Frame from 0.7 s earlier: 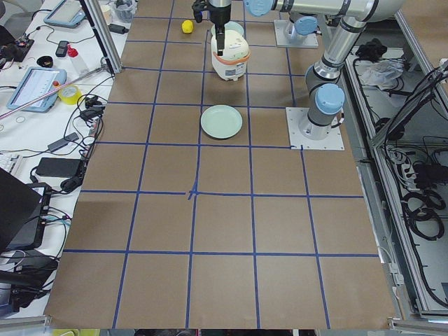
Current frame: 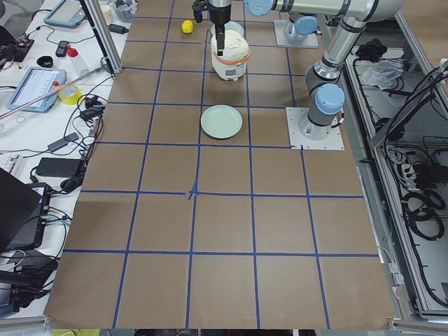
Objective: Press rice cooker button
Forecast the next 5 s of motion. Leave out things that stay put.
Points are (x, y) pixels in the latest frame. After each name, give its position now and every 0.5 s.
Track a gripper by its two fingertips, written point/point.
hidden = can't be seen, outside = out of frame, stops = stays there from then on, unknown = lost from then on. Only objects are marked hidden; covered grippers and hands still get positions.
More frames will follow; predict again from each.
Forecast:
right gripper: outside outside outside outside outside (221, 18)/(221, 17) (222, 24)/(222, 23) (222, 30)/(222, 28) (222, 35)/(222, 33) (223, 39)/(223, 38) (223, 40)/(223, 39)

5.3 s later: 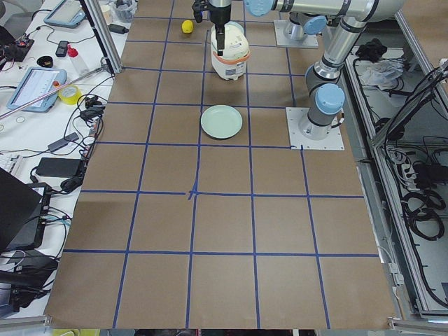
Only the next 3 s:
right gripper: (222, 30)/(222, 29) (222, 21)/(222, 20) (221, 15)/(221, 13) outside outside outside outside

